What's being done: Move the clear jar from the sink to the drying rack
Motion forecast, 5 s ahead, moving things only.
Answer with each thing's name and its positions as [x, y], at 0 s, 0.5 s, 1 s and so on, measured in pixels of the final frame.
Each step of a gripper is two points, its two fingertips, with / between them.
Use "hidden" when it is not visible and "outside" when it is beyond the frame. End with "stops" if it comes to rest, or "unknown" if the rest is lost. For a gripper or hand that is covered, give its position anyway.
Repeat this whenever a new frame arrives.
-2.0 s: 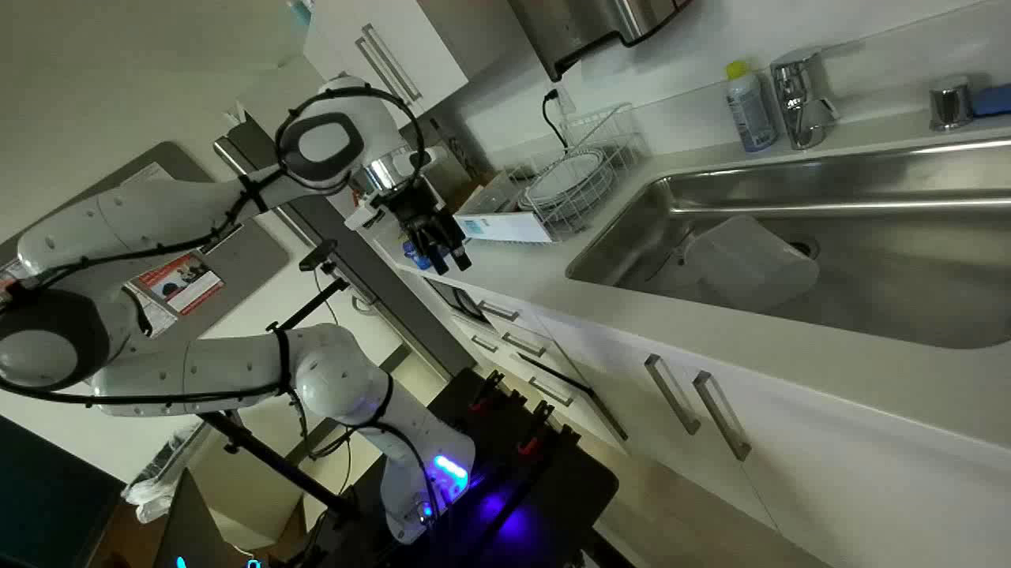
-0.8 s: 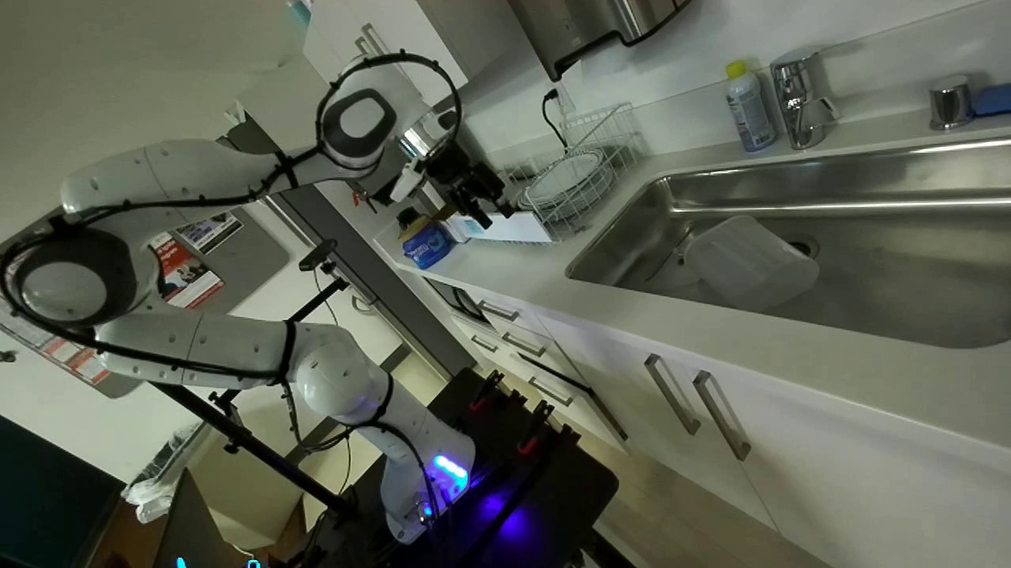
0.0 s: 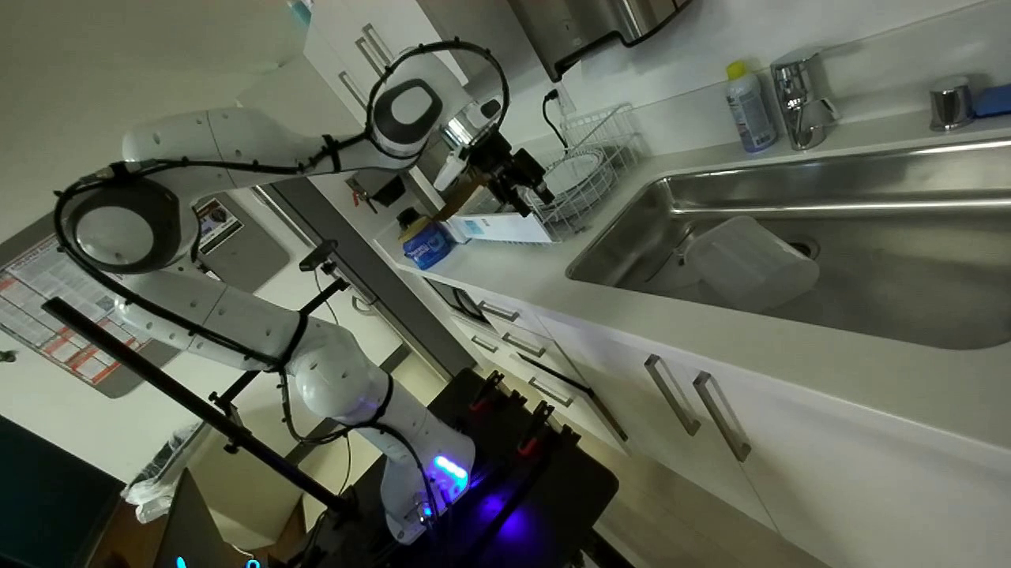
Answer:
gripper: [551, 201]/[529, 213] [585, 196]/[568, 203] [640, 192]/[631, 205] [677, 196]/[671, 213] [701, 208]/[696, 223] [698, 219]/[694, 225] [696, 226]/[692, 228] [702, 240]/[698, 241] [701, 244]/[697, 244] [703, 252]/[700, 254] [707, 246]/[707, 247]

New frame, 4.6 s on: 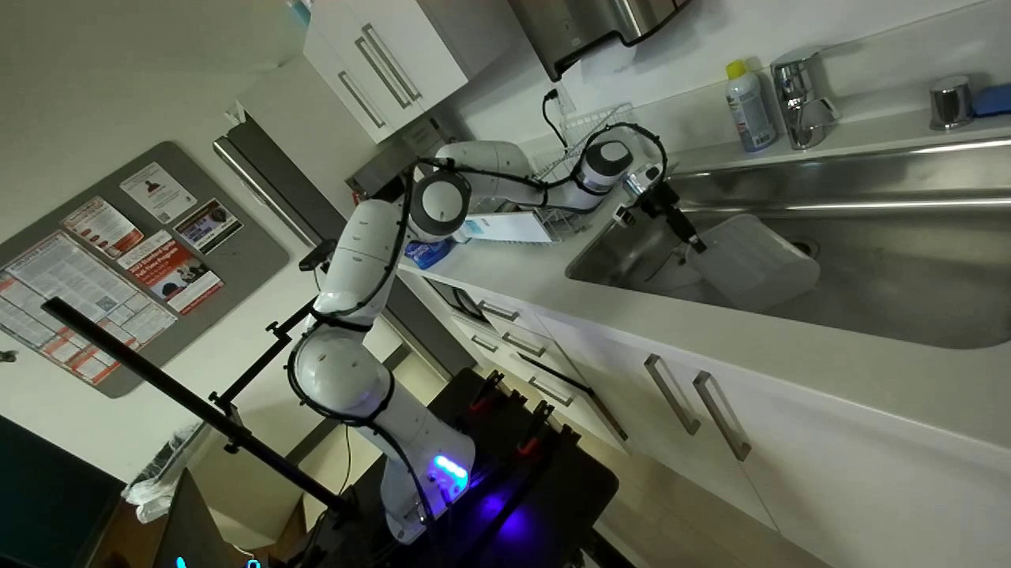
clear plastic jar: [752, 262] [741, 247] [729, 231] [716, 214] [687, 194] [641, 187] [610, 174] [591, 163] [572, 142] [529, 146] [516, 148]
gripper: [703, 251]/[701, 253] [708, 244]/[708, 244] [702, 229]/[702, 229] [679, 210]/[679, 210] [660, 190]/[659, 190] [617, 189]/[616, 190] [586, 172]/[585, 173] [582, 174]/[580, 175] [556, 143]/[554, 144] [517, 137]/[516, 139] [508, 130]/[507, 132]

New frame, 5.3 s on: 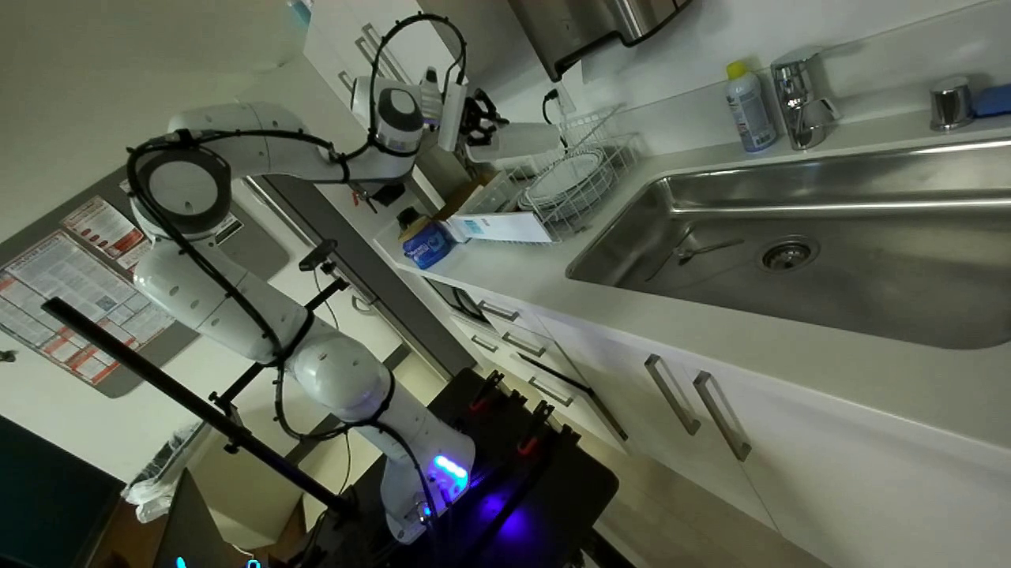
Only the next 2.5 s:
clear plastic jar: [512, 142] [516, 145] [528, 145] [536, 170] stops
gripper: [506, 122]/[505, 125] [513, 125]/[513, 128] [524, 127]/[524, 130] [530, 163]/[529, 165] [529, 164]/[524, 175] [509, 153]/[498, 179]

